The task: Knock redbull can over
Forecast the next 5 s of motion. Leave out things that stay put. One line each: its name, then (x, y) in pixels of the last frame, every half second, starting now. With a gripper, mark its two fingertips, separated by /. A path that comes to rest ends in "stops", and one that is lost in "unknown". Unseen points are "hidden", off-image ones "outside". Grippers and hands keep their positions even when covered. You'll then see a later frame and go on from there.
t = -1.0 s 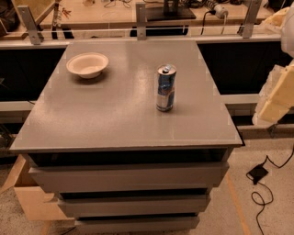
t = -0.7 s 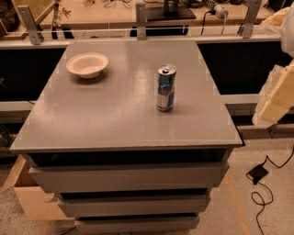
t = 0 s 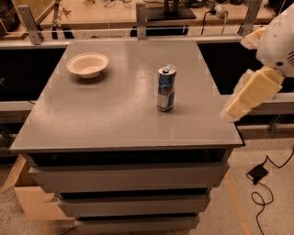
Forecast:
blue and silver Red Bull can: (166, 88) (166, 88) (166, 88) (166, 88) (166, 88) (166, 86) (169, 83) (172, 75) (175, 68) (177, 75) (175, 89)
robot gripper with beige fingers: (225, 117)/(243, 42) (194, 112)/(221, 53) (172, 110)/(203, 62) (162, 108)/(195, 65) (156, 103)/(189, 66) (156, 96)/(175, 74) (158, 90)/(164, 82) (163, 84)/(167, 76) (170, 81)/(172, 73) (175, 89)/(175, 78) (177, 102)/(174, 88)

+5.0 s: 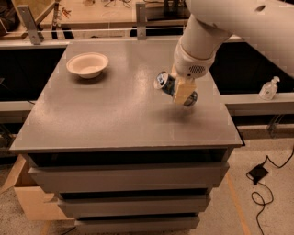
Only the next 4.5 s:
blue and silver Red Bull can: (175, 89) (171, 99) (169, 103) (168, 103) (167, 103) (169, 105) (169, 106) (170, 106) (169, 104) (171, 108)
robot gripper with beige fingers: (177, 102)/(174, 88) (175, 110)/(170, 95) (173, 113)/(168, 97) (172, 113)/(167, 96) (171, 114)/(166, 96) (176, 118)/(164, 88) (183, 123)/(163, 72) (191, 126)/(172, 72) (206, 129)/(189, 73) (220, 131)/(204, 74)

